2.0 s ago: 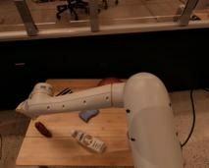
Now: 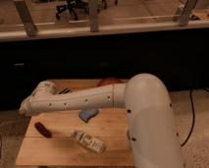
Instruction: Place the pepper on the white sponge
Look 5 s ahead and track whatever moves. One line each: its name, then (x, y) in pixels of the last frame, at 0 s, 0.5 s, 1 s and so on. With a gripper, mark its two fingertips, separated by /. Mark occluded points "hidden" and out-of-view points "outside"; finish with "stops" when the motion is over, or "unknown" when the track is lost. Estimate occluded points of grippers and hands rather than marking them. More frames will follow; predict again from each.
robot's right gripper: (30, 117)/(16, 113) (36, 119)/(10, 110) (36, 118)/(11, 109) (38, 117)/(12, 111) (42, 118)/(17, 114) (48, 118)/(23, 116) (48, 119)/(23, 120) (48, 121)/(22, 126) (49, 122)/(24, 128) (49, 124)/(25, 130) (49, 125)/(25, 133)

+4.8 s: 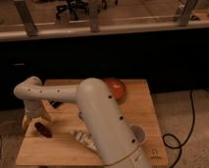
dark red pepper: (43, 130) (43, 130) (43, 130) (42, 130) (40, 130) (36, 127) (32, 125) (32, 125) (32, 125) (32, 125) (34, 124)
robot's right gripper: (49, 124)/(25, 132) (49, 125)/(25, 134) (49, 126)/(28, 134) (44, 129)/(35, 132) (38, 129)/(37, 129) (33, 127)/(32, 127) (29, 123)/(27, 124) (33, 123)/(24, 125) (33, 122)/(25, 125) (35, 122)/(23, 126) (32, 123)/(29, 124)

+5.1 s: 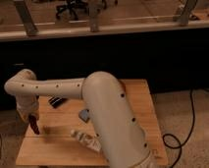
dark red pepper: (34, 124) (41, 120) (47, 116) (54, 114) (59, 113) (66, 112) (74, 111) (79, 110) (81, 110) (83, 111) (84, 111)
robot's right gripper: (32, 123)/(29, 124) (39, 118)/(36, 119) (44, 114)/(42, 115) (52, 112)/(49, 112) (58, 110)/(55, 111) (67, 110)/(65, 110) (74, 109)/(72, 109) (79, 108)/(77, 108) (81, 108)/(79, 107) (83, 108)/(81, 107) (84, 108)/(82, 107)

